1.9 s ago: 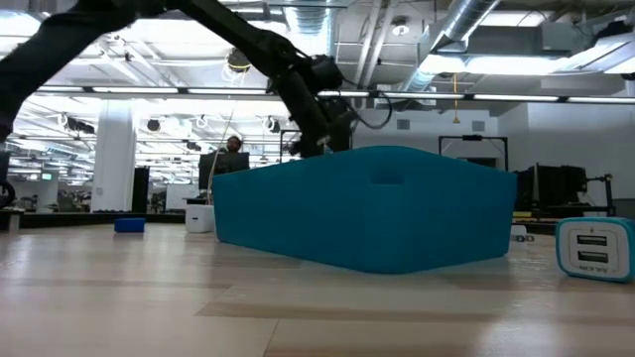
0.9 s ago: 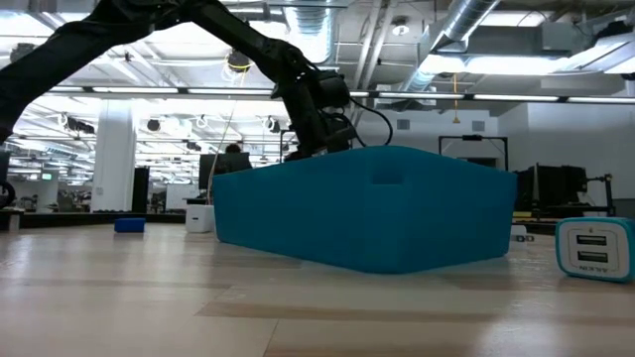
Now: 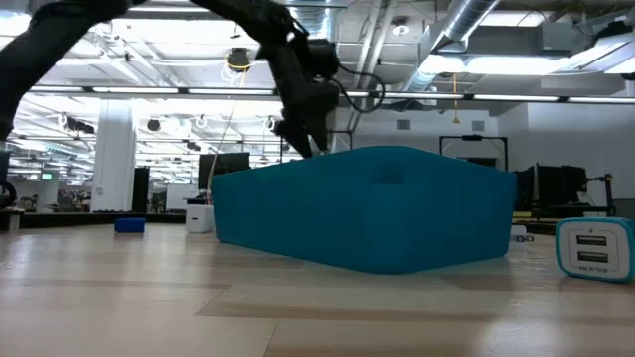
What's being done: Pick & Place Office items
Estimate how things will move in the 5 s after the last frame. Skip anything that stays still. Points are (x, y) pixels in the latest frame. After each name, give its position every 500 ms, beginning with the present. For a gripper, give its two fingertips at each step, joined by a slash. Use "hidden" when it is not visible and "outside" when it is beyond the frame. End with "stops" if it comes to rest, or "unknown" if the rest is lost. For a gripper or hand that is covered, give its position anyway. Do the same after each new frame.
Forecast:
small blue block: (129, 225) (129, 225) (129, 225) (129, 225) (129, 225) (129, 225) (129, 225) (130, 223) (132, 220) (173, 201) (245, 168)
robot's left gripper: (310, 160)/(323, 149) (208, 148)/(217, 134) (138, 157)/(138, 146) (129, 185)/(127, 180) (122, 202)/(121, 199) (144, 207)/(143, 204) (136, 224)/(132, 226) (134, 230)/(130, 233) (132, 230)/(130, 231) (177, 208)/(180, 205) (261, 163)/(273, 155)

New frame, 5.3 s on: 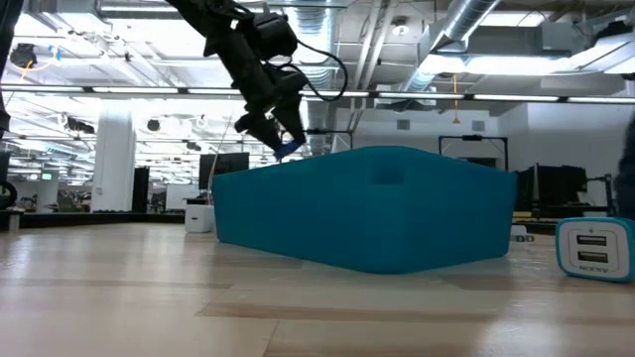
robot's left gripper: (286, 153)/(303, 142) (317, 174)/(338, 165) (324, 187)/(344, 181) (322, 191)/(342, 186) (326, 190)/(347, 183) (329, 188)/(351, 181) (327, 188)/(351, 180) (319, 158)/(340, 147) (247, 130)/(270, 124) (155, 135)/(190, 122) (107, 119)/(96, 82)

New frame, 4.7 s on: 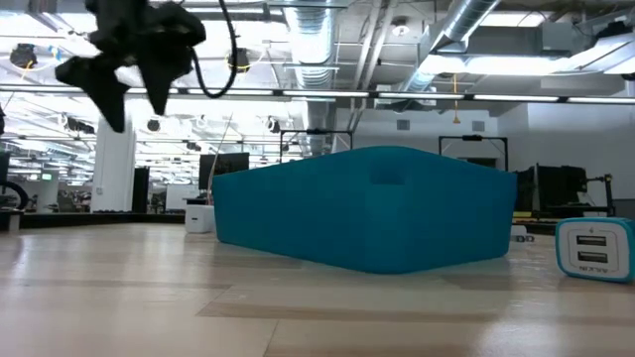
rounded white adapter: hidden hidden hidden hidden hidden hidden hidden hidden hidden (192, 119) (318, 93)
robot's left gripper: (122, 131)/(160, 114) (98, 131)/(58, 109) (65, 158)/outside (13, 173)/outside (11, 208)/outside (19, 210)/outside (8, 228)/outside outside (89, 217)/(66, 211) (191, 110)/(177, 90) (345, 85)/(352, 67)

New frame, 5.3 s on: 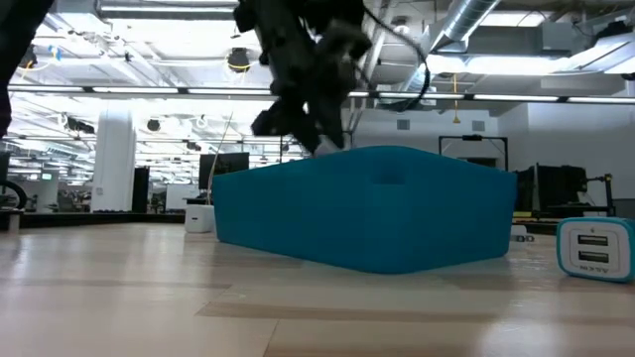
robot's left gripper: (324, 157)/(337, 146) (308, 194)/(321, 189) (307, 192)/(327, 184) (284, 130)/(294, 124) (221, 164)/(245, 157) (233, 207)/(255, 202) (226, 208)/(248, 205) (227, 207)/(247, 205) (221, 222)/(241, 222) (242, 225)/(254, 223) (290, 166)/(300, 155)

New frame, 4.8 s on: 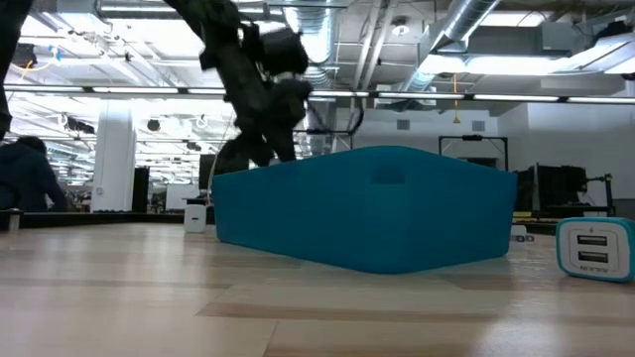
small pale grey item: (279, 171) (301, 160) hidden hidden hidden hidden hidden hidden hidden hidden hidden
robot's left gripper: (282, 179)/(292, 171) (304, 172)/(316, 160) (331, 207)/(344, 199) (337, 194)/(357, 181) (365, 138)/(377, 122) (384, 102)/(395, 84) (302, 59)/(308, 43) (278, 24)/(287, 4) (278, 20)/outside (281, 11)/outside outside
robot's right gripper: outside outside outside outside outside outside (519, 58)/(521, 70) (485, 159)/(485, 171) (442, 189)/(461, 197) (431, 186)/(460, 193) (445, 203)/(470, 206)

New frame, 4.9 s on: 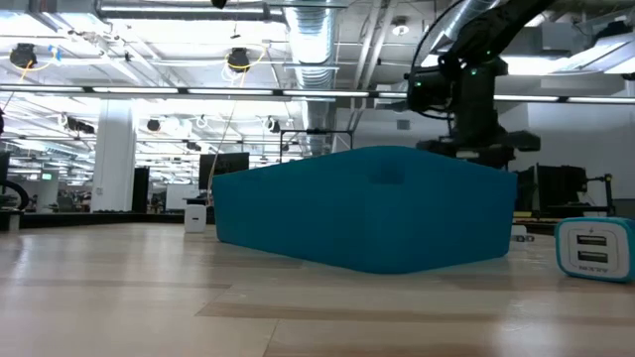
pink-capped tube: hidden hidden hidden hidden hidden hidden hidden (382, 85) (361, 93) hidden hidden
robot's right gripper: (453, 198)/(479, 200) (438, 227)/(462, 229) (449, 230)/(475, 231) (468, 237)/(498, 237) (472, 239)/(482, 239) (476, 240)/(484, 240) (459, 201)/(464, 201) (394, 99)/(397, 101) (377, 102)/(378, 105) (346, 165)/(349, 167) (345, 183)/(351, 185)

